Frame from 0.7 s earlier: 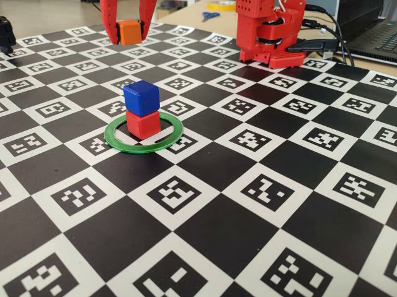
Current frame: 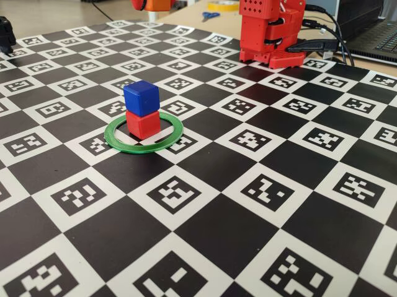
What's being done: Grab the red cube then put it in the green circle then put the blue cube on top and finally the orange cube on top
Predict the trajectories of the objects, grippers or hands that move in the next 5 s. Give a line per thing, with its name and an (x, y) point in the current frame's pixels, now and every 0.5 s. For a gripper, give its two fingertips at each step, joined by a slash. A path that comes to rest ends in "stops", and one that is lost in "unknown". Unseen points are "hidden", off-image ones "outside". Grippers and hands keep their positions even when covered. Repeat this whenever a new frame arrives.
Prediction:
orange cube: (158, 1) (155, 9) (155, 38) (150, 56) (143, 58) (142, 58) (139, 62) (139, 66) (139, 69) (139, 70) (138, 72)
red robot gripper: (139, 10)/(171, 7) (135, 23)/(168, 20) (135, 54)/(169, 49) (130, 73)/(164, 66) (123, 75)/(158, 67) (122, 75)/(156, 67) (120, 78)/(154, 71) (119, 82)/(154, 75) (111, 85)/(155, 77) (96, 86)/(157, 78) (82, 88)/(159, 80)

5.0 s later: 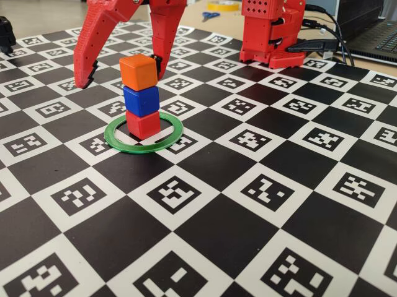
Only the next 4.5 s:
red robot gripper: (82, 88)/(159, 80) (99, 58)/(166, 55) (127, 29)/(169, 30) (153, 14)/(168, 14) outside outside (214, 66)/(218, 66) (213, 71)/(218, 71) stops

